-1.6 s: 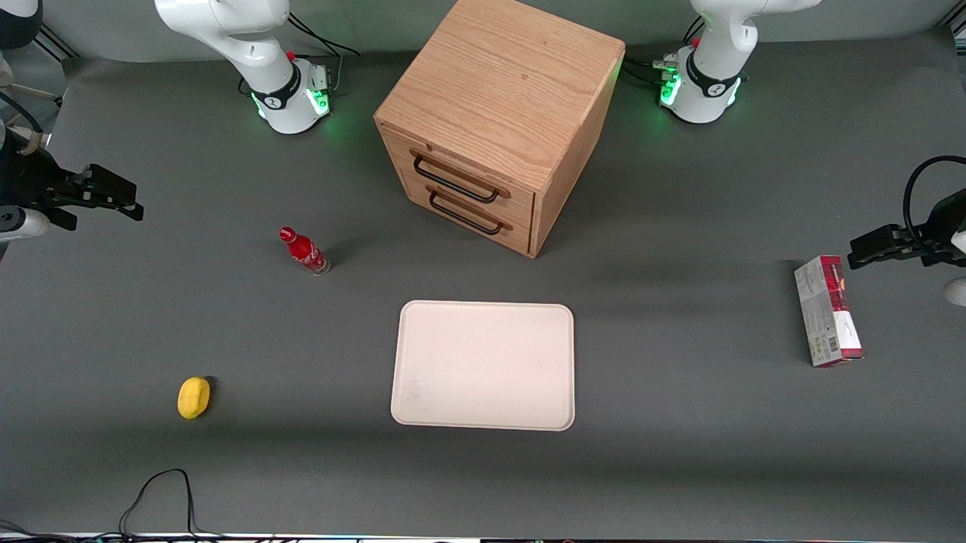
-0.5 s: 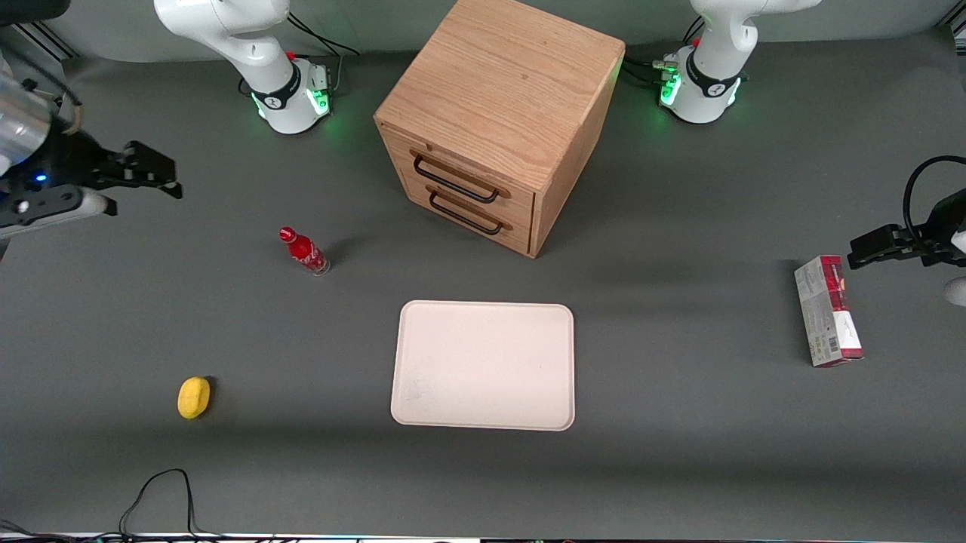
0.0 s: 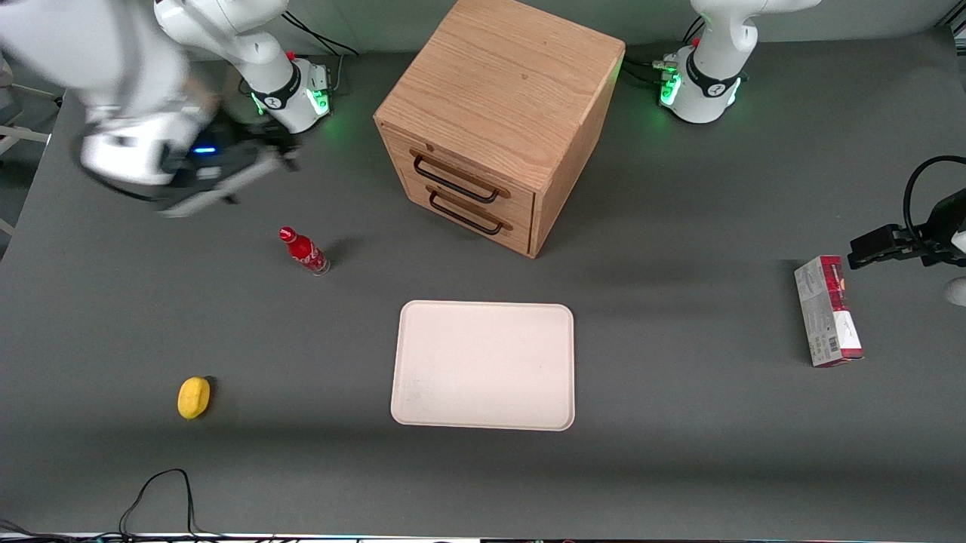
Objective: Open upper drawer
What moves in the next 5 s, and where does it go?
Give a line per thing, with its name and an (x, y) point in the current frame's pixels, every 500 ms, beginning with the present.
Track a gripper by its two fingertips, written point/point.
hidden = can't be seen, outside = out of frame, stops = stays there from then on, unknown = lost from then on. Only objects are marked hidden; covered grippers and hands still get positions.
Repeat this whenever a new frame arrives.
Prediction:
wooden upper drawer with black handle: (489, 131) (489, 131) (489, 131) (489, 131) (489, 131) (488, 133) (485, 137) (479, 147) (470, 162) (461, 176) (452, 191)
gripper: (240, 198)/(295, 167) (382, 210)/(414, 163) (424, 219)/(442, 170) (437, 230)/(454, 184) (441, 228)/(457, 184) (440, 228)/(457, 185) (435, 242)/(454, 199) (425, 256)/(446, 214) (418, 269)/(439, 227) (407, 288)/(430, 246) (400, 306)/(425, 265)

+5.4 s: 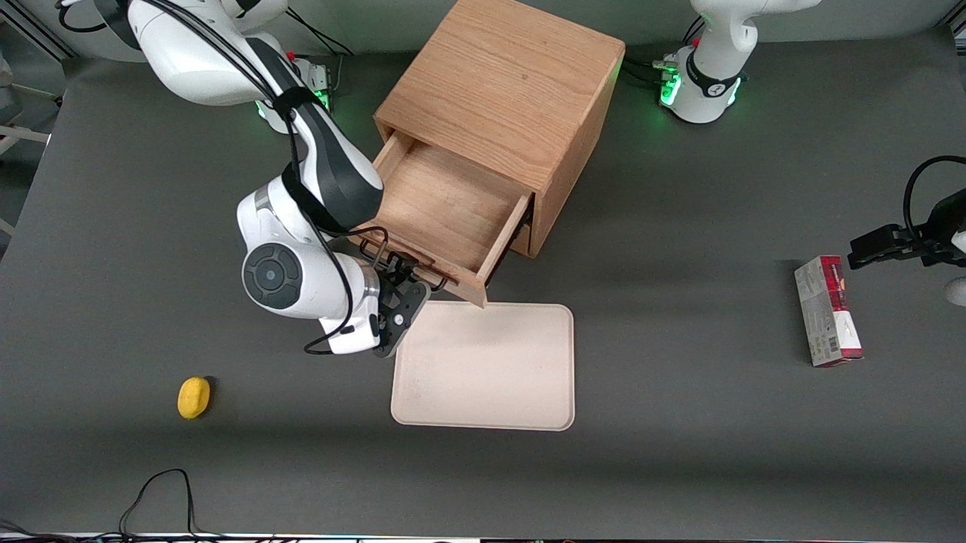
wooden upper drawer with black handle: (444, 202) (437, 214) (431, 222) (425, 233) stops
gripper: (388, 318)/(413, 277) (375, 330)/(402, 289) (367, 343)/(394, 302) (356, 352)/(384, 312) (356, 353)/(384, 313) (353, 349)/(381, 308) (343, 326)/(370, 283) (237, 305)/(277, 260) (168, 259)/(222, 240) (113, 217)/(168, 208) (111, 223)/(167, 214)

